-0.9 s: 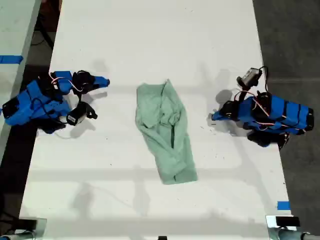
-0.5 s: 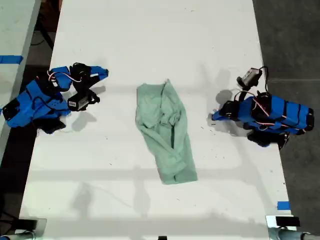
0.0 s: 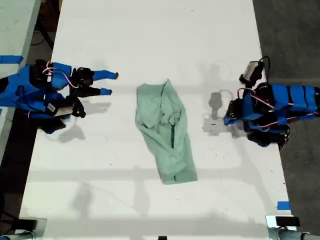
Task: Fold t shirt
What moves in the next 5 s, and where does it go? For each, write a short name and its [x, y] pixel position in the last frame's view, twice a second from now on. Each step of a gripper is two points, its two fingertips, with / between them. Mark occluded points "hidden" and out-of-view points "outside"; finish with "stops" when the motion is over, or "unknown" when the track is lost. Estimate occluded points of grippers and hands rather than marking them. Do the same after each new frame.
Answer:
green t-shirt: [166, 131] [166, 131] [165, 131] [165, 131] [164, 132] [162, 143] [155, 139] [154, 135] [153, 131] stops
robot's left gripper: [115, 91]/[119, 81] [149, 163]/[170, 156] [158, 179]/[174, 175] [164, 177]/[167, 176] [161, 175]/[161, 175] [151, 187]/[151, 187] [143, 166]/[143, 166] [132, 125]/[138, 121] [98, 65]/[90, 41] [116, 89]/[116, 87] [111, 111]/[111, 111]
robot's right gripper: [227, 123]/[227, 123] [204, 162]/[187, 162] [198, 169]/[184, 170] [198, 169]/[186, 170] [198, 170]/[187, 170] [183, 188]/[183, 188] [172, 164]/[171, 164] [181, 104]/[166, 100] [223, 88]/[222, 87] [217, 122]/[216, 122] [216, 125]/[214, 125]

